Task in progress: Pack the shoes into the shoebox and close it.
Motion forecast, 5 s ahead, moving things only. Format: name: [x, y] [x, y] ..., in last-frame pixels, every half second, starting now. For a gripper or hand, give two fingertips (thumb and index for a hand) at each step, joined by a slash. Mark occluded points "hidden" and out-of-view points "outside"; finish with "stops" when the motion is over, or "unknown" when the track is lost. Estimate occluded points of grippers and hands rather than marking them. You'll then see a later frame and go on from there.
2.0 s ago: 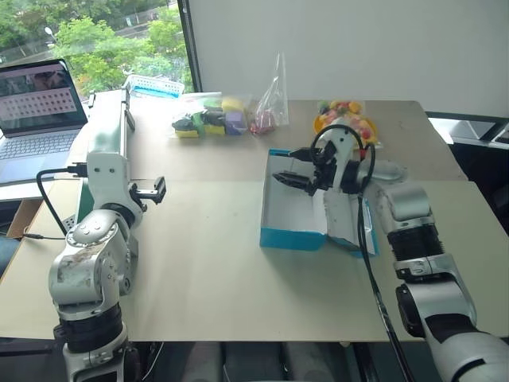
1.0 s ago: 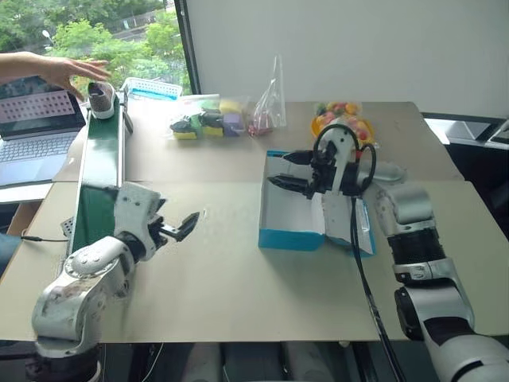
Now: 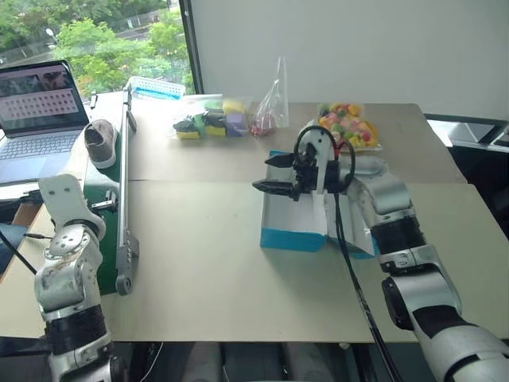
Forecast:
grey sneaker with white sole: [100, 143] [99, 170] [91, 183] [156, 189] [156, 189] [156, 189] [156, 189] [156, 189] [159, 181] [170, 159] [238, 156]
left gripper: [70, 193]/[111, 190] [78, 188]/[114, 191] [92, 177]/[110, 182] [131, 131]/[149, 130] [128, 151]/[142, 144] [125, 177]/[134, 162] [144, 187]/[146, 177] [157, 192]/[160, 184] [155, 179]/[157, 173] [164, 164]/[166, 158] [232, 163]/[235, 158]
right gripper: [252, 184]/[264, 162] [252, 180]/[266, 155] [257, 177]/[271, 154] [261, 162]/[278, 141] [263, 164]/[281, 142] [266, 166]/[284, 143] [267, 166]/[285, 144] [268, 166]/[285, 144] [270, 164]/[288, 142] [269, 163]/[287, 141] [292, 129]/[302, 123]

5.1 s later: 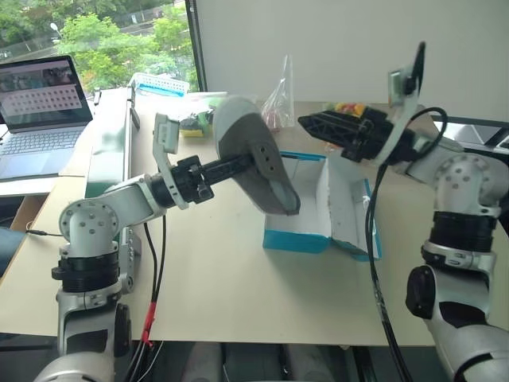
grey sneaker with white sole: [254, 157] [265, 159] [271, 156] [280, 154] [293, 152] [311, 174] [324, 200] [331, 198] [327, 197] [299, 201] [294, 201]
grey sneaker with white sole: hidden hidden hidden hidden hidden hidden hidden [26, 87] [103, 93] [98, 114] [98, 137]
blue shoebox with hinged lid: [317, 203] [317, 203] [317, 203] [317, 203] [317, 203] [322, 202] [331, 201] [341, 199] [340, 200] [324, 203] [324, 203]
left gripper: [249, 163]/[252, 158] [260, 165]/[263, 160] [265, 162]/[268, 157] [250, 161]/[257, 163] [226, 161]/[239, 172] [241, 173]/[255, 187] [247, 178]/[261, 192] [249, 173]/[263, 187] [237, 170]/[252, 183] [174, 159]/[196, 169] [83, 171]/[118, 171]
right gripper: [297, 120]/[305, 119] [292, 150]/[299, 146] [284, 174]/[290, 169] [288, 175]/[291, 171] [297, 170]/[300, 166] [310, 190]/[312, 186] [316, 214]/[318, 209] [320, 201]/[325, 194] [312, 163]/[328, 150] [247, 153]/[272, 136] [221, 196]/[233, 170]
human hand: outside outside outside outside outside outside outside [14, 64]/[19, 53] [66, 53]/[74, 48] outside outside

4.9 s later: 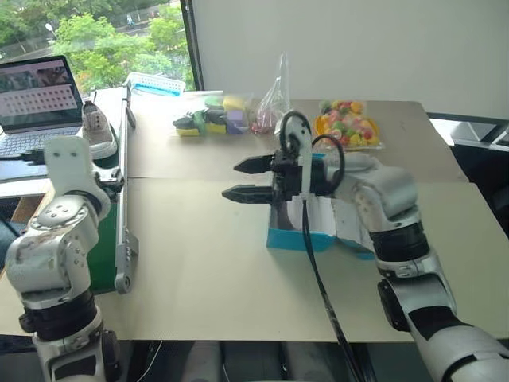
grey sneaker with white sole: [99, 131] [97, 158] [93, 184] [90, 186] [166, 133] [228, 125] [248, 129] [268, 134] [273, 144] [274, 146] [304, 152]
left gripper: [86, 169]/[120, 169] [73, 181]/[111, 181] [80, 166]/[104, 177] [82, 164]/[94, 172] [164, 119]/[172, 122] [229, 117]/[236, 120] [253, 122]/[259, 126] [276, 128]/[282, 132] [286, 134]/[293, 137] [270, 133]/[286, 143] [217, 111]/[237, 119]
right gripper: [221, 193]/[233, 168] [219, 206]/[231, 179] [224, 206]/[237, 180] [228, 202]/[242, 177] [249, 145]/[259, 137] [264, 121]/[272, 117] [267, 117]/[274, 114] [270, 113]/[276, 111] [274, 114]/[279, 112] [278, 116]/[282, 113] [305, 127]/[308, 123]

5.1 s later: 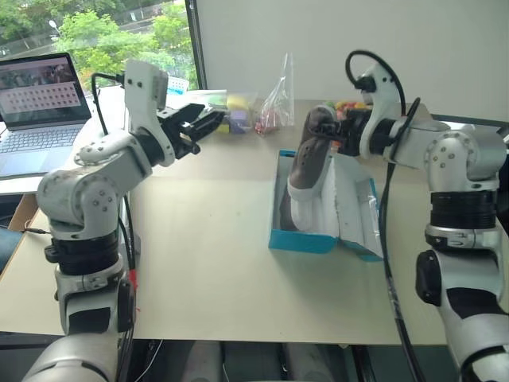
grey sneaker with white sole: [312, 154] [324, 181] [324, 195] [311, 199] [312, 198] [313, 197] [310, 197] [308, 197] [308, 197] [308, 197] hidden
blue shoebox with hinged lid: [324, 203] [324, 203] [328, 202] [326, 204] [326, 204] [326, 204] [326, 204] [326, 204] [327, 200] [328, 189] [313, 198]
left gripper: [204, 106]/[226, 113] [217, 120]/[237, 128] [216, 126]/[236, 134] [216, 128]/[236, 135] [220, 129]/[240, 137] [237, 160]/[249, 175] [255, 183]/[258, 203] [257, 187]/[256, 207] [251, 189]/[250, 209] [247, 194]/[247, 215] [239, 200]/[242, 221]
right gripper: [312, 130]/[315, 126] [319, 158]/[321, 154] [312, 173]/[315, 168] [288, 175]/[301, 171] [282, 156]/[303, 147] [311, 178]/[329, 170] [331, 246]/[341, 245] [333, 261]/[342, 262] [349, 229]/[358, 227] [387, 184]/[392, 177] [335, 186]/[341, 188]

